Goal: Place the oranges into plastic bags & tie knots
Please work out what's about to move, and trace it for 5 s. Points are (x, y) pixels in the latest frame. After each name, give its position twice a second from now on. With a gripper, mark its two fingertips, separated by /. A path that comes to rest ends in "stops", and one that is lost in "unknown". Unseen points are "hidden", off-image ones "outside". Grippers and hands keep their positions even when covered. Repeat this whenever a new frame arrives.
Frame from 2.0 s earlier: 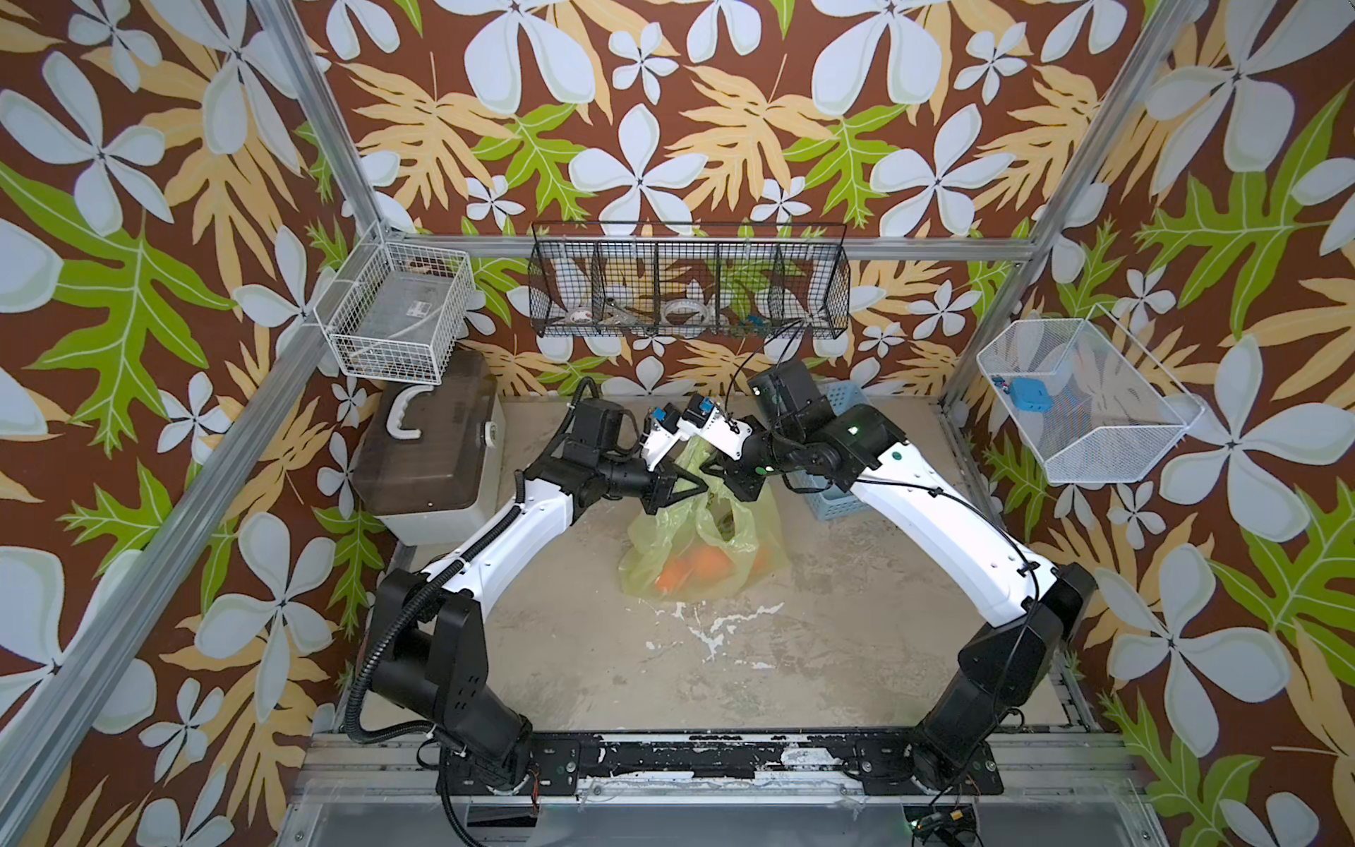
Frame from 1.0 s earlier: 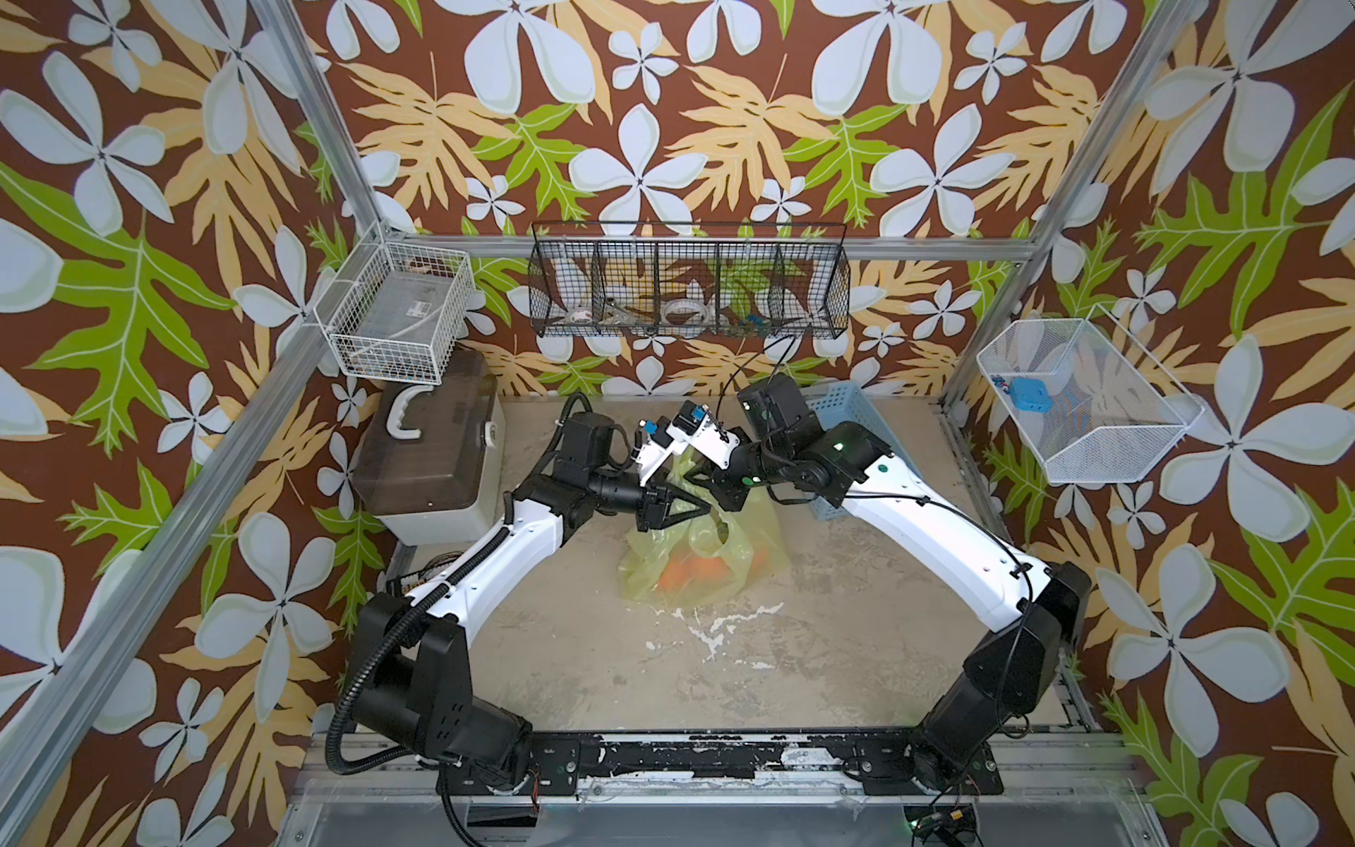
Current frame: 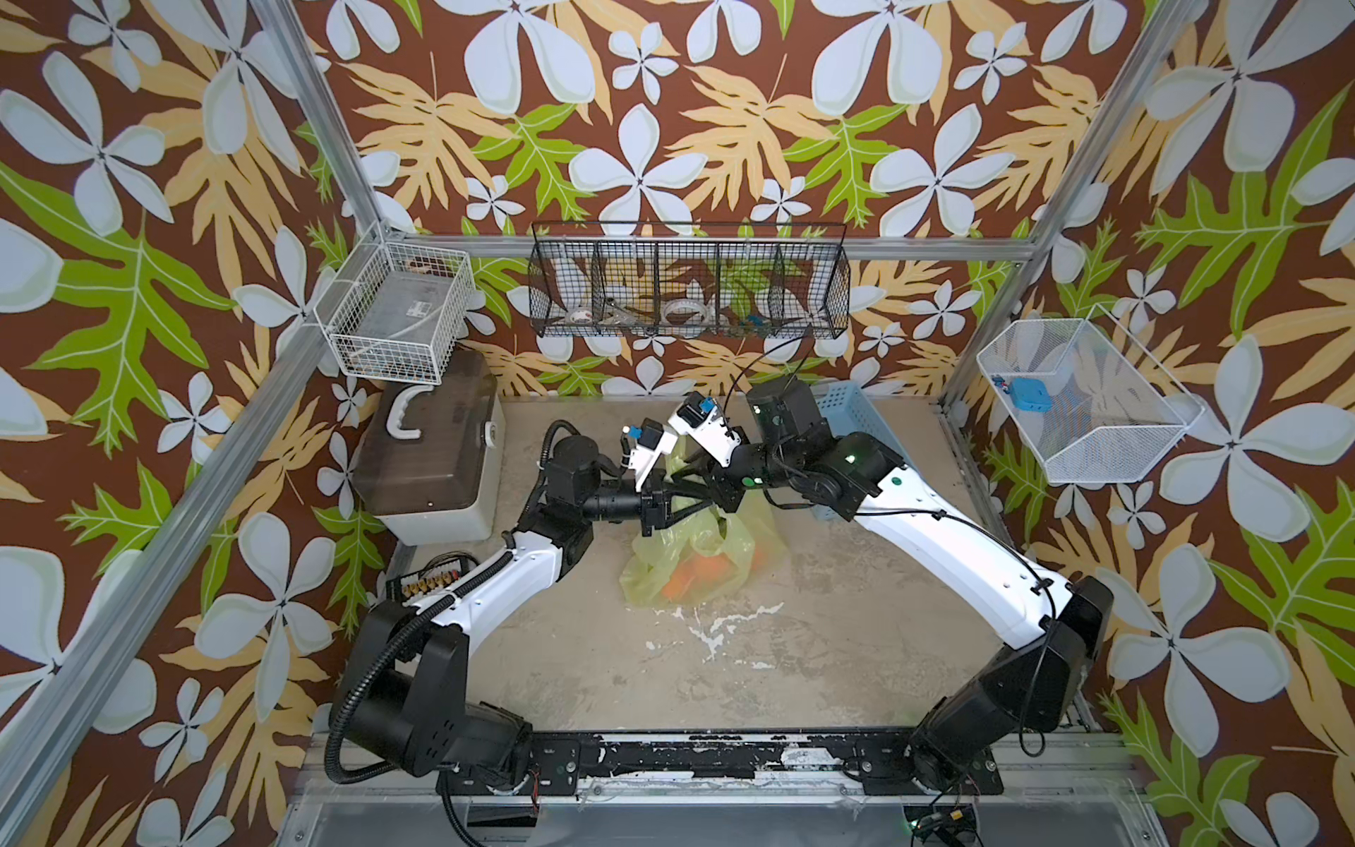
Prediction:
robot's right gripper: (672, 482)/(678, 473) (680, 482)/(696, 457) (678, 469)/(695, 447) (697, 476)/(699, 474) (688, 494)/(689, 493) (664, 495)/(665, 494) (663, 496)/(667, 492) (700, 440)/(723, 425) (656, 436)/(677, 424) (645, 428)/(654, 424) (690, 437)/(691, 436)

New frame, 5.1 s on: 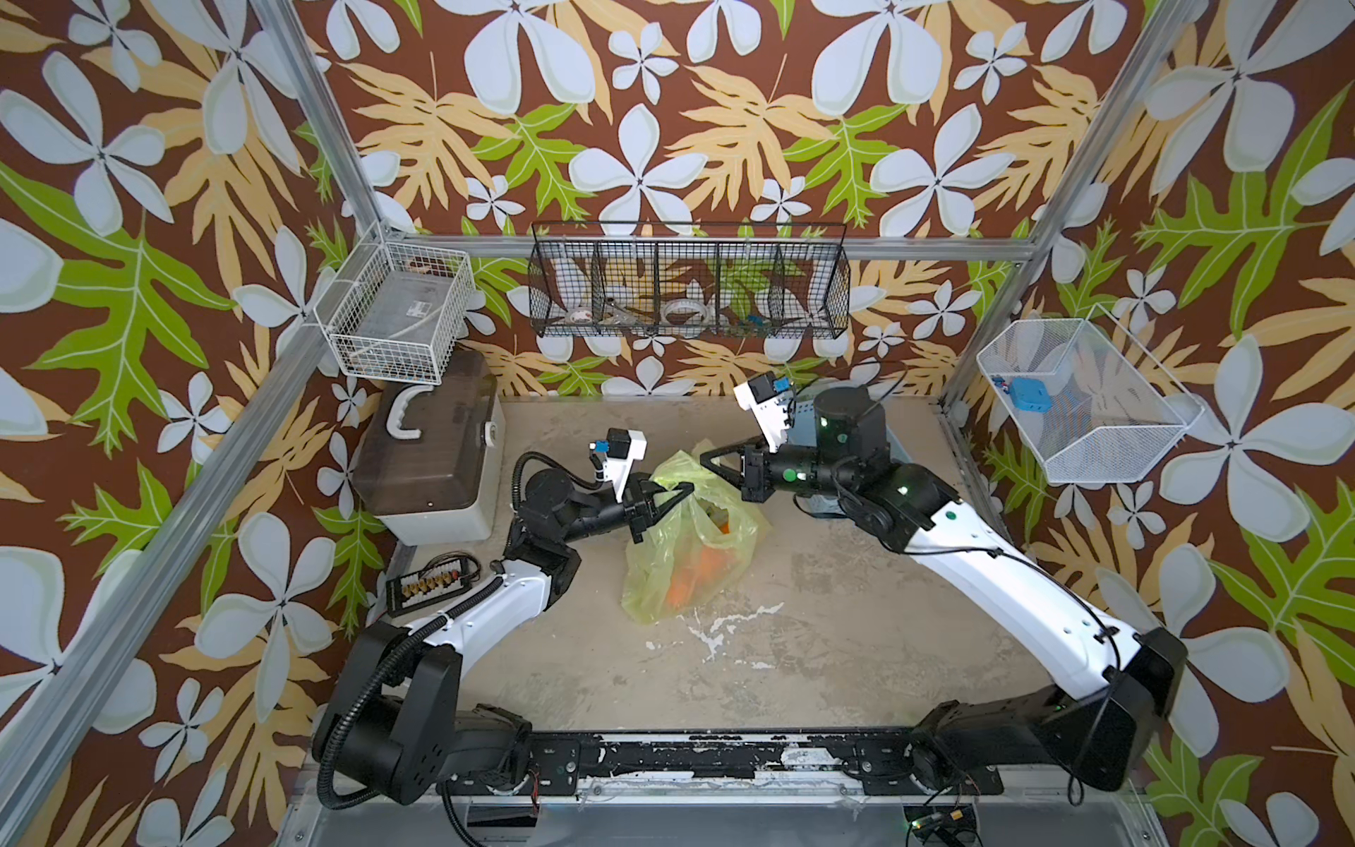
robot's left gripper: (691, 484)/(691, 485) (694, 485)/(696, 489) (692, 502)/(696, 519) (698, 486)/(704, 502) (711, 482)/(712, 484) (705, 490)/(706, 491) (698, 486)/(699, 487) (701, 490)/(702, 491) (710, 516)/(711, 518) (717, 529)/(718, 531) (715, 535)/(716, 537)
robot's right gripper: (702, 459)/(703, 459) (711, 496)/(712, 495) (715, 501)/(716, 500) (711, 509)/(713, 508) (716, 507)/(717, 507) (724, 492)/(733, 492) (723, 500)/(743, 512) (698, 486)/(709, 508) (686, 476)/(695, 499) (684, 494)/(685, 499) (697, 492)/(695, 500)

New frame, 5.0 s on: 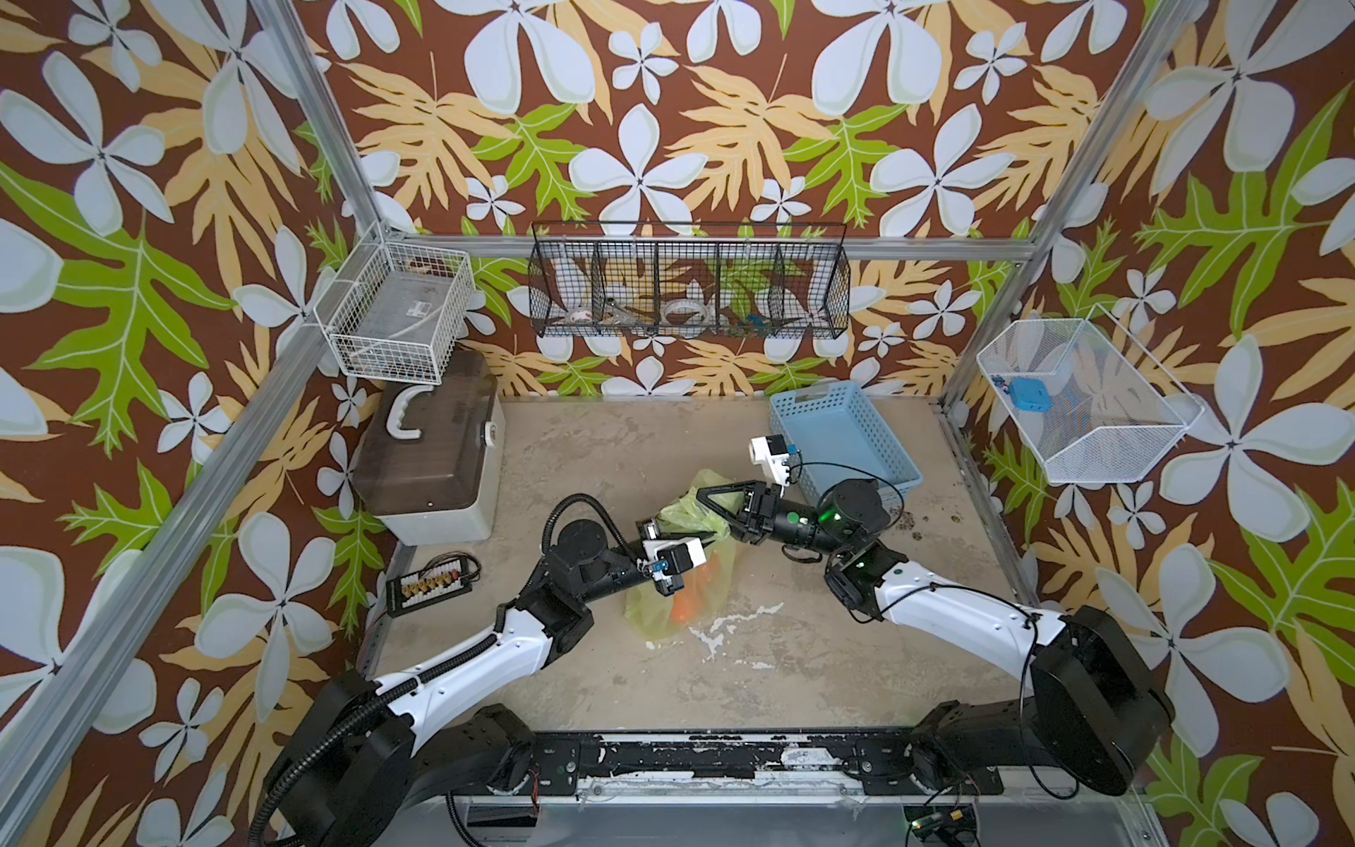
robot's left gripper: (715, 535)/(716, 537) (712, 537)/(713, 539) (721, 527)/(722, 529) (710, 535)/(711, 537) (712, 495)/(713, 497) (715, 507)/(716, 508) (716, 508)/(717, 509) (721, 520)/(722, 522) (721, 527)/(722, 528) (690, 512)/(708, 542) (681, 491)/(702, 512)
robot's right gripper: (698, 493)/(696, 500) (719, 488)/(712, 494) (702, 483)/(692, 490) (714, 472)/(707, 481) (719, 485)/(726, 492) (735, 496)/(746, 503) (707, 503)/(716, 515) (696, 479)/(696, 490) (706, 490)/(705, 491) stops

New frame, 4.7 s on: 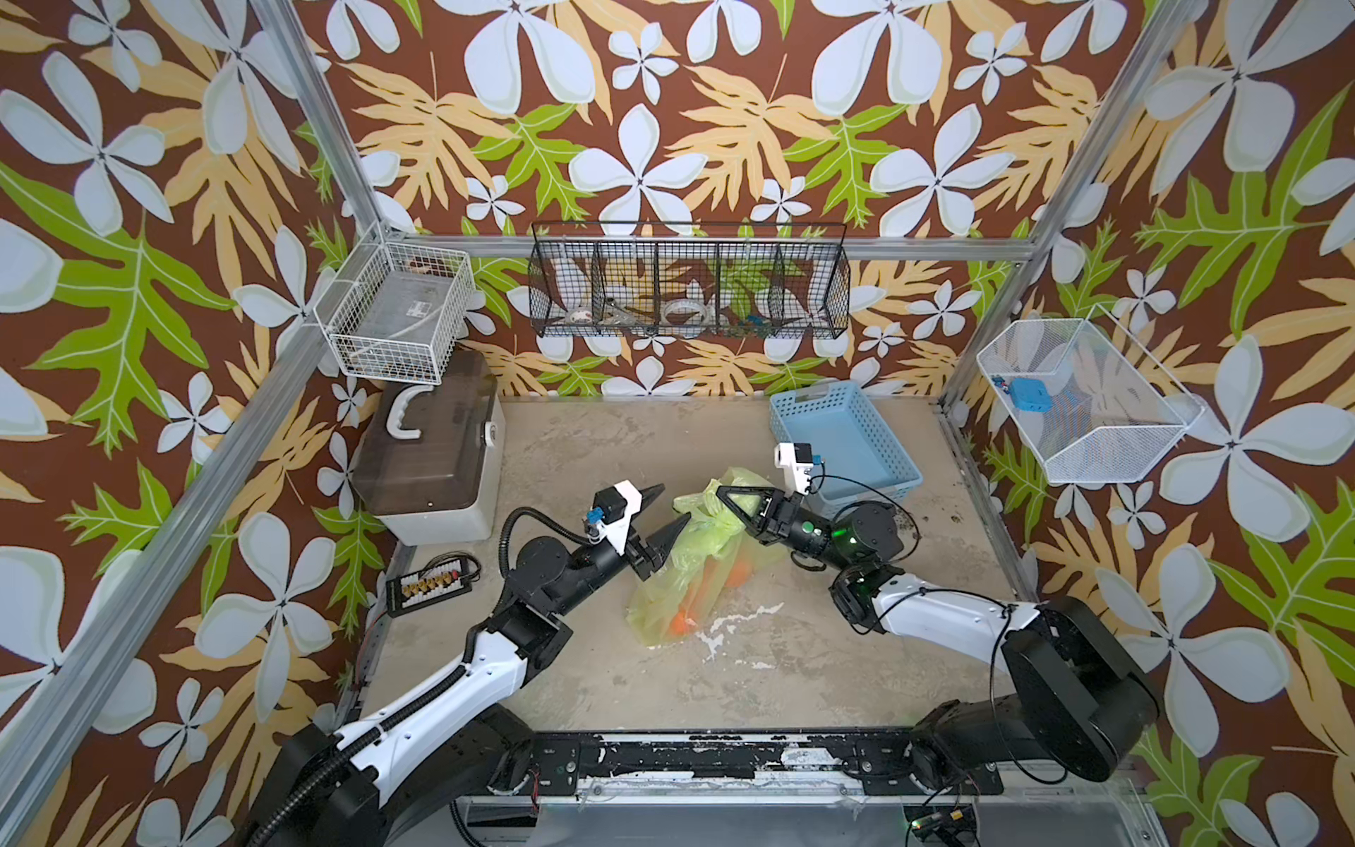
robot's left gripper: (664, 488)/(689, 514) (684, 497)/(704, 519) (685, 475)/(703, 497) (695, 488)/(706, 503) (701, 488)/(709, 500) (703, 492)/(704, 493) (691, 495)/(691, 496) (690, 501)/(691, 502) (695, 504)/(696, 505) (687, 483)/(687, 484) (672, 487)/(673, 487)
robot's right gripper: (718, 490)/(718, 491) (712, 499)/(709, 500) (712, 502)/(708, 503) (713, 499)/(708, 500) (712, 502)/(708, 503) (723, 503)/(718, 505) (718, 547)/(718, 546) (694, 565)/(696, 565) (681, 546)/(683, 546) (712, 558)/(712, 558) (766, 554)/(766, 554)

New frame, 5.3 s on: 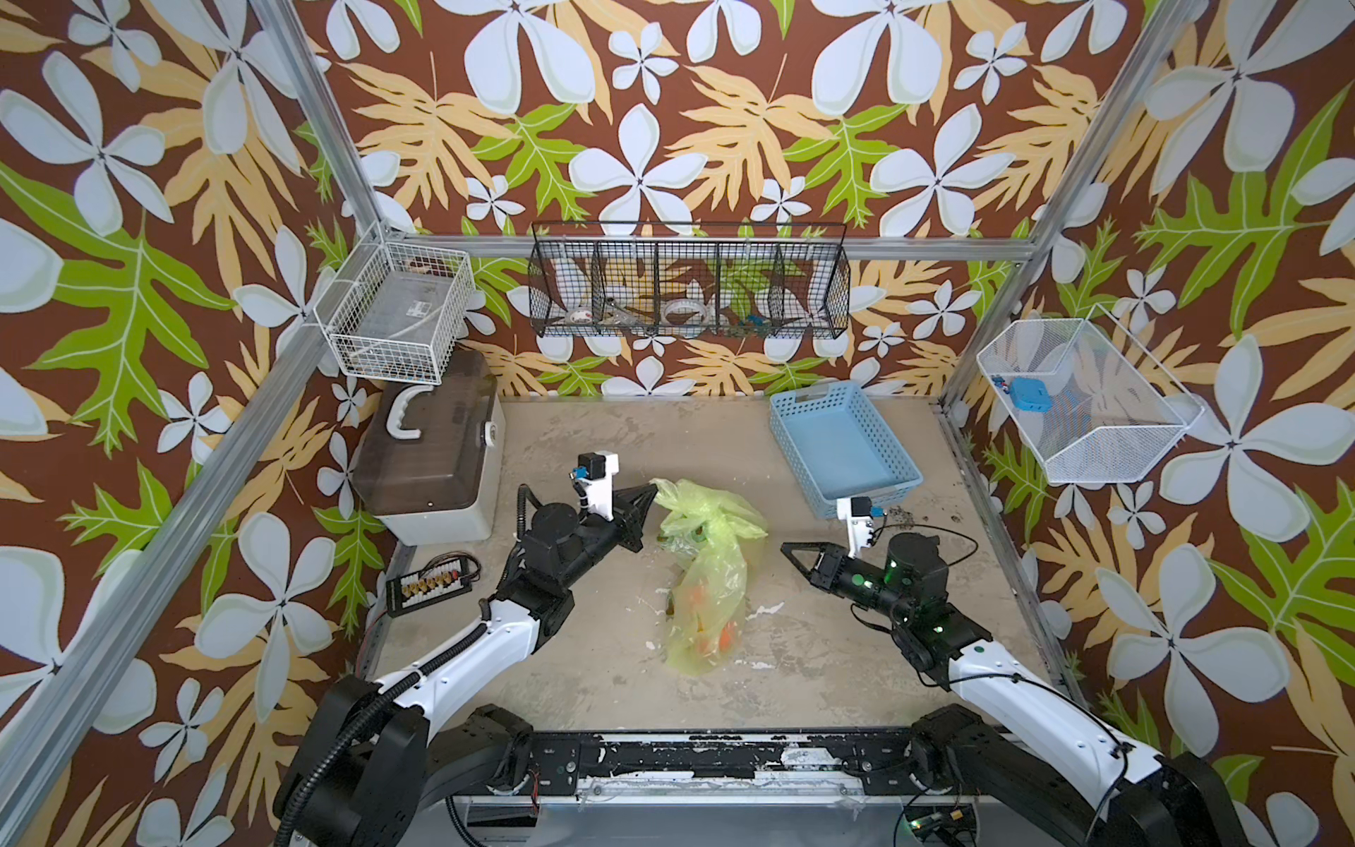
robot's left gripper: (654, 487)/(655, 487) (640, 492)/(641, 492) (656, 497)/(657, 498) (631, 480)/(632, 480) (625, 488)/(625, 488) (647, 507)/(648, 507) (638, 493)/(638, 493) (633, 507)/(634, 507) (630, 516)/(631, 516) (560, 476)/(609, 467) (481, 511)/(539, 498)
robot's right gripper: (783, 547)/(784, 547) (777, 532)/(784, 539) (730, 533)/(736, 541) (769, 514)/(769, 515) (783, 495)/(785, 498) (733, 508)/(739, 520) (770, 500)/(770, 501) (774, 513)/(774, 514) (781, 521)/(781, 522) (809, 455)/(830, 482) (885, 468)/(942, 487)

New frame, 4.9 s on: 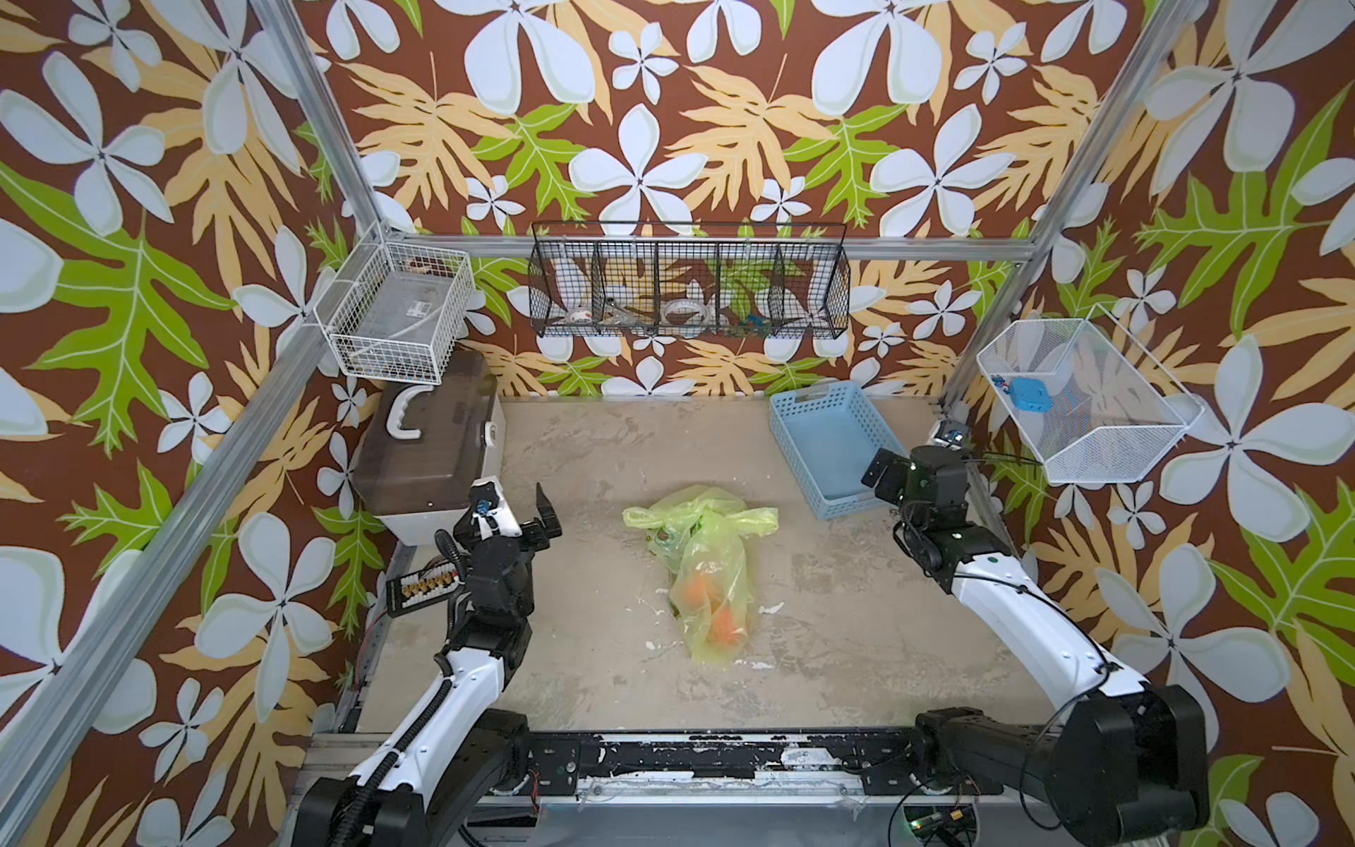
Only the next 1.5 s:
robot's left gripper: (480, 501)/(539, 487) (505, 533)/(560, 526) (512, 518)/(565, 515) (514, 518)/(567, 515)
robot's right gripper: (881, 452)/(936, 474) (886, 531)/(943, 542) (875, 517)/(932, 524) (872, 515)/(928, 522)

